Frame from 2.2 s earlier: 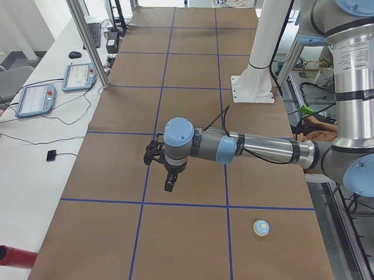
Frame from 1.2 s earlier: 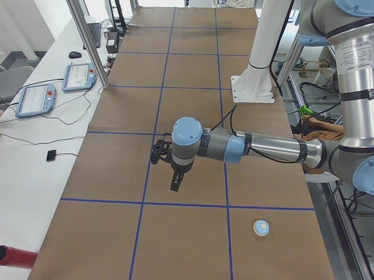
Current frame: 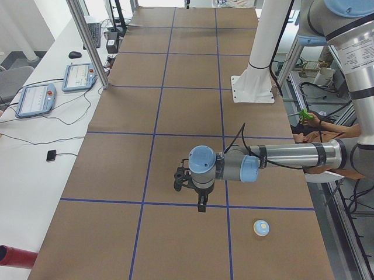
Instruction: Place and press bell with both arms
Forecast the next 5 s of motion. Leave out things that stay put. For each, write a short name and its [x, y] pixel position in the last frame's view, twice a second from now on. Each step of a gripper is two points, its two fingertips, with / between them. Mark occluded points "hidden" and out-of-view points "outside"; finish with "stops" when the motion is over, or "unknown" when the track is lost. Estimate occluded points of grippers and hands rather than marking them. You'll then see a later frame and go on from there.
robot's left gripper: [202, 207]/[205, 187] [219, 220]/[223, 201] [239, 232]/[243, 212] [247, 237]/[250, 216] [253, 239]/[251, 217] [253, 235]/[250, 214] [252, 238]/[251, 217] [254, 240]/[253, 219] [255, 238]/[256, 218] [258, 238]/[258, 218] [259, 239]/[260, 219]

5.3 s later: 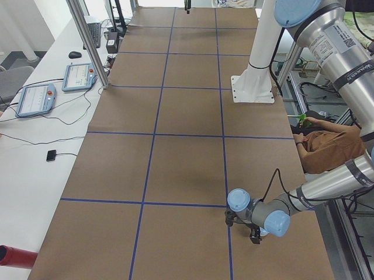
small blue bell: [261, 228] [261, 228] [261, 228] [261, 228] hidden hidden hidden hidden [190, 127] [181, 95] [180, 83]
robot's left gripper: [259, 239]/[260, 219] [260, 238]/[261, 218] [260, 237]/[262, 220] [261, 233]/[262, 218] [261, 218]/[262, 204] [253, 206]/[254, 192] [231, 185]/[234, 173] [208, 164]/[211, 152] [183, 130]/[185, 121] [175, 95]/[178, 88] [180, 84]/[181, 78]

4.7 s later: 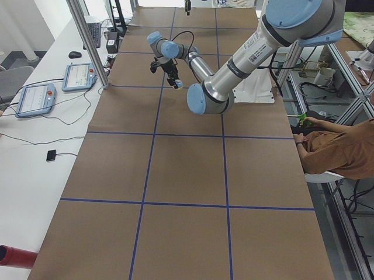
robot's left gripper: [177, 89]/[178, 83] [181, 85]/[182, 79] [180, 88]/[181, 82] [180, 89]/[181, 83] [178, 86]/[179, 80] [166, 89]/[167, 80] [163, 110]/[165, 99] [161, 120]/[164, 109] stops
robot's right gripper: [189, 15]/[187, 11] [189, 16]/[187, 12] [189, 16]/[187, 12] [188, 17]/[186, 13] [187, 17]/[185, 14] [175, 27]/[174, 22] [176, 55]/[177, 50] [178, 76]/[180, 73] [181, 80]/[181, 80] [180, 82]/[180, 82] [179, 83]/[179, 83]

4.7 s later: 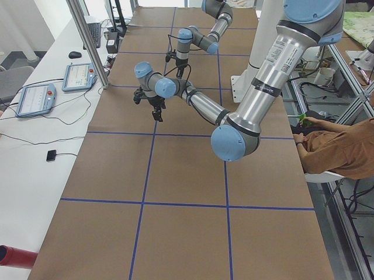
robot's left gripper: [161, 122]/[164, 110] [161, 121]/[164, 109] [161, 121]/[164, 109] [161, 122]/[164, 110] [159, 134]/[165, 120] [161, 160]/[168, 145] [161, 173]/[168, 155] [160, 181]/[167, 163] [160, 184]/[166, 165] [163, 180]/[169, 160] [170, 183]/[175, 163]
robot's right gripper: [180, 82]/[180, 82] [179, 84]/[179, 84] [179, 82]/[179, 82] [179, 57]/[179, 57] [180, 32]/[180, 32] [184, 15]/[184, 15] [185, 10]/[184, 8] stops

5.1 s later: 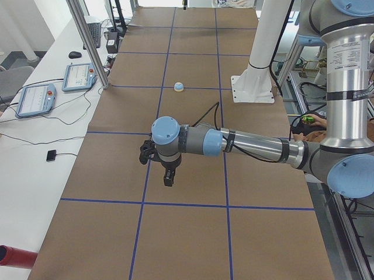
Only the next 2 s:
robot's left gripper: [171, 183]/[176, 163] [179, 183]/[183, 163] [177, 178]/[182, 158] [175, 176]/[180, 157] [174, 176]/[179, 156]

